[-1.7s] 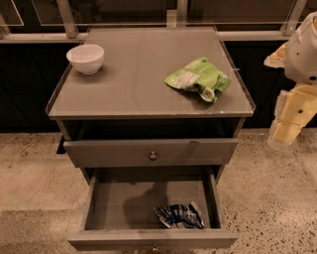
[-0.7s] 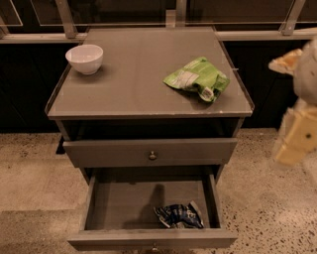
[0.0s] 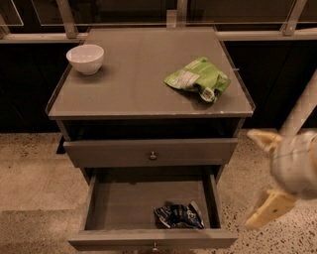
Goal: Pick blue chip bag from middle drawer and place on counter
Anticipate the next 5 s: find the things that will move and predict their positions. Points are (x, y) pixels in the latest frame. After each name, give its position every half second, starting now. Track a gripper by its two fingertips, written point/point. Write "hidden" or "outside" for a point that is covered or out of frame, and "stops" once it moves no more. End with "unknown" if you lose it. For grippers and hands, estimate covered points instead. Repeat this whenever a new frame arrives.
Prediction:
robot gripper: (248, 133)/(245, 227) (243, 145)/(238, 232) (234, 158)/(226, 237) (221, 170)/(212, 238) (207, 175)/(198, 233) (207, 177)/(196, 233) (202, 177)/(189, 226) (196, 175)/(183, 219) (194, 177)/(181, 219) (191, 179)/(178, 218) (189, 180)/(176, 217)

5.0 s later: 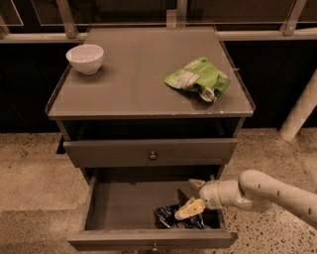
blue chip bag: (180, 216) (180, 216) (180, 216) (180, 216) (180, 216) (179, 215) (178, 214) (177, 213) (176, 211) (173, 196) (170, 180)
robot gripper: (189, 180)/(176, 217) (190, 185)/(175, 221) (191, 188)/(174, 224) (192, 190)/(174, 226) (193, 193)/(173, 228) (186, 199)/(174, 220) (184, 202)/(175, 216) (184, 202)/(177, 213) (185, 199)/(177, 211) (183, 184)/(177, 197) (182, 168)/(177, 182)

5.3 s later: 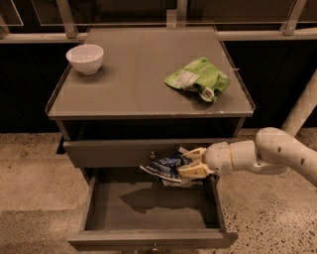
blue chip bag: (168, 169) (165, 155) (161, 142) (158, 131) (156, 126) (149, 107) (142, 88) (144, 77) (145, 76) (145, 75) (146, 80)
robot gripper: (182, 156)/(177, 170) (176, 141)/(172, 156) (171, 125)/(166, 141) (167, 113)/(162, 130) (165, 107)/(161, 125) (157, 88)/(155, 105) (149, 69)/(148, 86) (149, 60)/(148, 75) (150, 58)/(149, 73) (150, 58)/(150, 73) (152, 47)/(154, 83)

